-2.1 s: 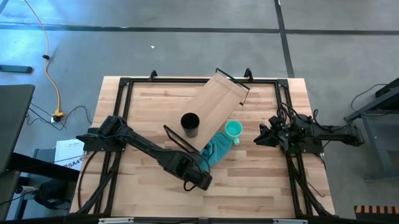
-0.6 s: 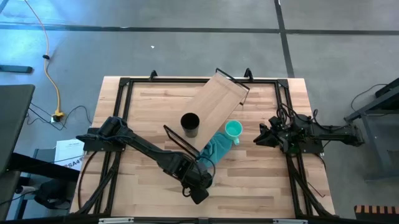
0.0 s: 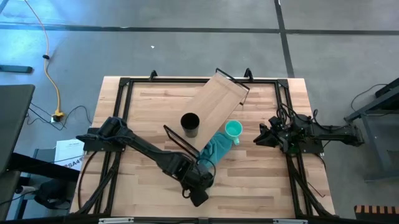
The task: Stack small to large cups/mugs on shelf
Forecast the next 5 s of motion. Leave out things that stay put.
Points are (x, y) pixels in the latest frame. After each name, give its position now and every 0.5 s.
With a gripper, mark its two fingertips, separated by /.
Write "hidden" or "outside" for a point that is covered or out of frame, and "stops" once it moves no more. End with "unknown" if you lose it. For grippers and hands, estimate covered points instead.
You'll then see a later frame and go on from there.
dark green cup: (206, 180) (206, 180) hidden hidden hidden hidden hidden hidden (236, 166) (235, 151) (232, 124)
robot's left gripper: (195, 189)/(199, 195) (200, 199)/(200, 208) (205, 193)/(204, 202) (206, 186)/(205, 194) (206, 187)/(204, 196) (208, 186)/(206, 191) (207, 189)/(207, 189) (217, 188)/(217, 188) (232, 178)/(232, 178) (232, 159)/(232, 159) (227, 132)/(227, 132)
robot's right gripper: (256, 144)/(254, 142) (256, 144)/(254, 142) (256, 144)/(254, 142) (256, 144)/(254, 142) (255, 144)/(253, 142) (255, 144)/(253, 142) (255, 144)/(253, 142) (255, 144)/(253, 142) (255, 144)/(253, 142) (254, 142)/(252, 140) (251, 133)/(250, 132)

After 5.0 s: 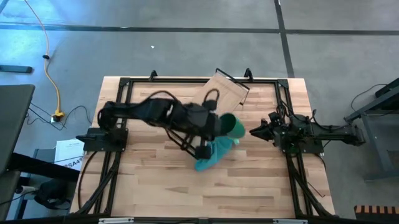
dark green cup: (232, 126) (226, 104) (220, 91) (214, 84) (210, 81) (209, 85) (209, 92) (210, 102) (209, 105) stops
robot's left gripper: (227, 134)/(227, 134) (221, 111)/(221, 111) (217, 99)/(217, 99) (211, 90)/(211, 90) (207, 86)/(207, 86) (208, 88)/(208, 88) (212, 91)/(212, 91) (213, 99)/(213, 99) (210, 103)/(210, 103) (210, 106)/(210, 106) (211, 107)/(211, 107)

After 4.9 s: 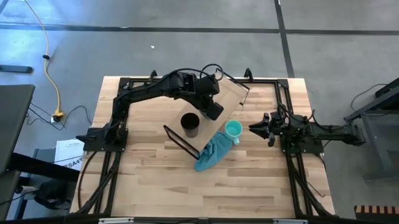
robot's left gripper: (211, 107)/(211, 107) (212, 108)/(212, 108) (212, 109)/(212, 109) (212, 110)/(212, 110) (212, 112)/(212, 112) (212, 112)/(212, 113) (214, 112)/(214, 112) (212, 112)/(213, 112) (212, 113)/(213, 113) (212, 111)/(215, 114) (212, 110)/(216, 114)

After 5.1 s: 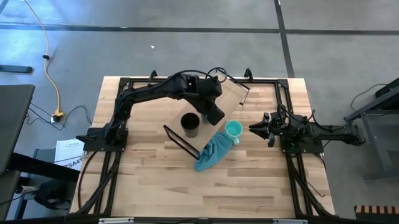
robot's left gripper: (212, 111)/(216, 115) (211, 114)/(215, 117) (214, 113)/(218, 117) (215, 113)/(219, 117) (216, 110)/(220, 114) (216, 108)/(220, 111) (217, 106)/(220, 109) stops

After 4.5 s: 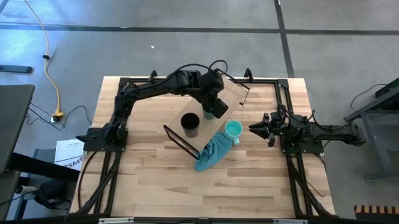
robot's left gripper: (218, 104)/(221, 107) (215, 104)/(219, 108) (216, 103)/(219, 106) (222, 93)/(225, 97) (200, 83)/(200, 91) (171, 80)/(171, 89) (160, 77)/(160, 85) (173, 87)/(174, 95) (177, 95)/(178, 102) (154, 95)/(154, 101) (155, 100)/(156, 105)
robot's right gripper: (249, 130)/(249, 127) (249, 130)/(249, 127) (249, 130)/(249, 127) (249, 130)/(249, 127) (249, 129)/(249, 127) (252, 123)/(252, 120) (259, 118)/(258, 115) (260, 117)/(259, 115) (260, 117)/(259, 115) (251, 127)/(250, 125) (251, 121)/(251, 121)

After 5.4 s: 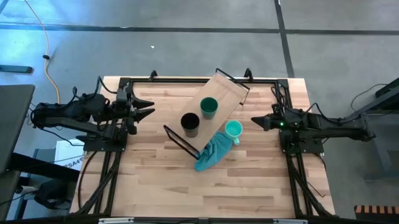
robot's left gripper: (155, 103)/(156, 109) (147, 106)/(147, 111) (146, 110)/(146, 114) (142, 111)/(142, 115) (142, 111)/(143, 114) (142, 109)/(143, 114) (151, 117)/(151, 122) (153, 124)/(153, 130) (152, 122)/(152, 128) (149, 127)/(148, 133) (149, 126)/(148, 133)
robot's right gripper: (251, 119)/(252, 119) (248, 118)/(250, 117) (252, 122)/(255, 121) (245, 126)/(248, 125) (241, 126)/(243, 125) stops

